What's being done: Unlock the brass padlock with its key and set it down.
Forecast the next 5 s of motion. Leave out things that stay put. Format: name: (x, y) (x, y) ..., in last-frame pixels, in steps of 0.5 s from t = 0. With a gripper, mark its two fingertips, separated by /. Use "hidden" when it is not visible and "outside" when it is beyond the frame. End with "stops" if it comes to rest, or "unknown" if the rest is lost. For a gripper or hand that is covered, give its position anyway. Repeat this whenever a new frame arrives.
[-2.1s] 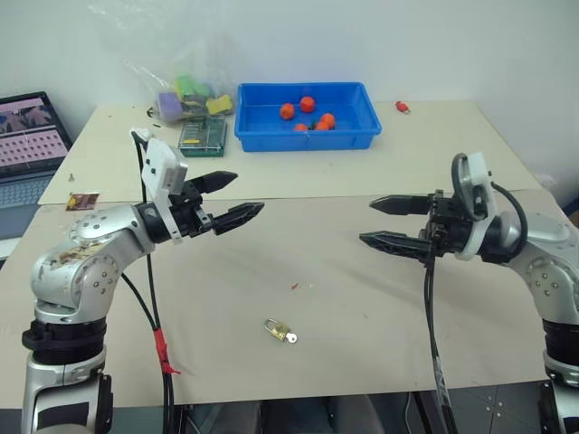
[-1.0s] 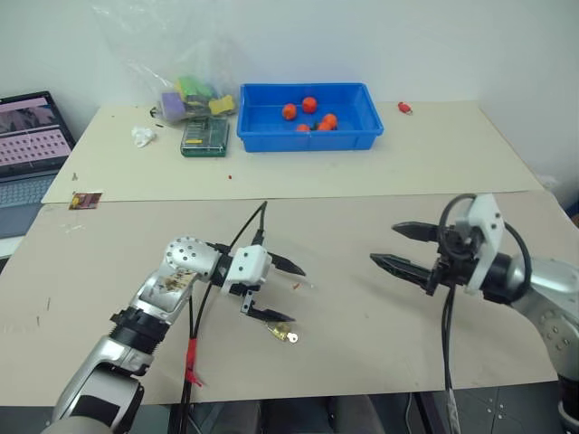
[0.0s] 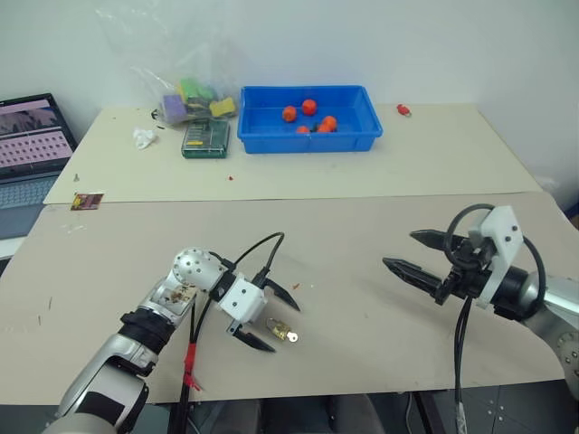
brass padlock: (278, 329) (281, 310) (285, 287) (289, 270) (293, 281) (291, 280) (291, 280) (292, 280) (291, 280) (291, 279) (293, 268)
small silver key: (291, 337) (295, 316) (300, 290) (305, 271) (309, 280) (307, 277) (308, 278) (308, 278) (308, 279) (308, 279) (308, 269)
left gripper: (300, 311)/(276, 352) (300, 295)/(283, 327) (299, 276)/(290, 298) (298, 264)/(296, 277) (301, 273)/(297, 285) (299, 271)/(295, 284) (300, 272)/(296, 285) (300, 272)/(297, 285) (299, 272)/(296, 285) (299, 271)/(296, 284) (300, 260)/(297, 272)
right gripper: (409, 234)/(382, 259) (402, 237)/(377, 260) (392, 241)/(370, 262) (372, 250)/(354, 270) (321, 271)/(310, 295) (316, 269)/(303, 290) (321, 266)/(310, 281) (315, 268)/(305, 281) (308, 273)/(306, 275) (308, 273)/(307, 275) (309, 267)/(306, 270)

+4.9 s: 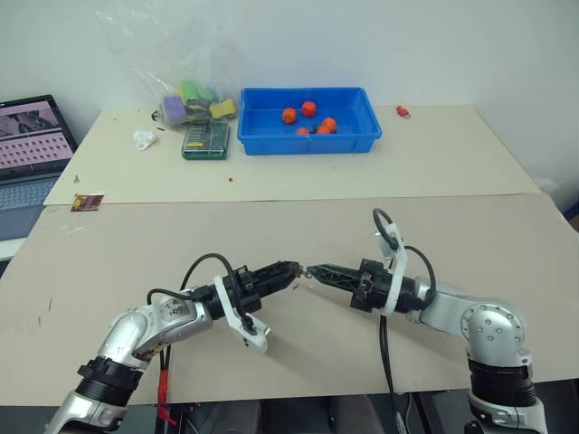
brass padlock: (292, 272) (297, 252) (298, 254) (298, 256) (296, 250) (294, 235) (289, 252) (290, 258) (291, 256) (292, 254) (296, 252)
small silver key: (308, 273) (312, 253) (313, 256) (313, 257) (312, 250) (309, 235) (304, 251) (306, 258) (307, 255) (307, 253) hidden
left gripper: (299, 264)/(296, 276) (303, 244)/(301, 257) (304, 246)/(302, 259) (304, 247)/(302, 260) (303, 241)/(301, 255) (300, 227)/(299, 240) (295, 244)/(297, 259) (297, 250)/(299, 266) (298, 248)/(299, 264) (298, 246)/(299, 262) (290, 246)/(294, 266)
right gripper: (308, 268)/(307, 270) (309, 265)/(303, 270) (317, 256)/(310, 263) (313, 255)/(311, 259) (312, 250)/(311, 253) (313, 237)/(311, 241) (323, 257)/(313, 265) (307, 253)/(298, 263) (305, 252)/(294, 263) stops

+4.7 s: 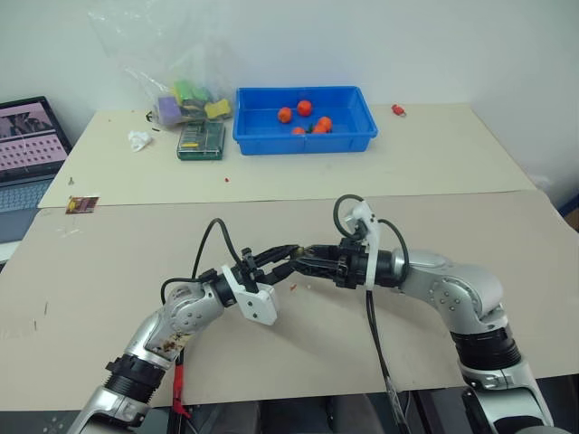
brass padlock: (292, 253) (299, 252) (306, 250) (312, 250) (317, 253) (322, 249) (325, 247) (327, 256) (329, 265) (331, 274) (331, 273)
left gripper: (299, 246)/(299, 261) (284, 245)/(290, 269) (269, 245)/(280, 276) (270, 244)/(280, 276) (307, 244)/(305, 259) (316, 254)/(314, 262) (326, 263)/(325, 267) (327, 265)/(326, 270) (327, 268)/(327, 273) (327, 269)/(327, 274) (302, 275)/(301, 279)
right gripper: (302, 250)/(289, 262) (308, 248)/(297, 259) (314, 246)/(305, 255) (320, 245)/(313, 254) (327, 246)/(318, 258) (331, 243)/(322, 255) (333, 242)/(325, 252) (335, 251)/(327, 262) (337, 261)/(329, 271) (339, 270)/(331, 280) (341, 270)/(333, 279)

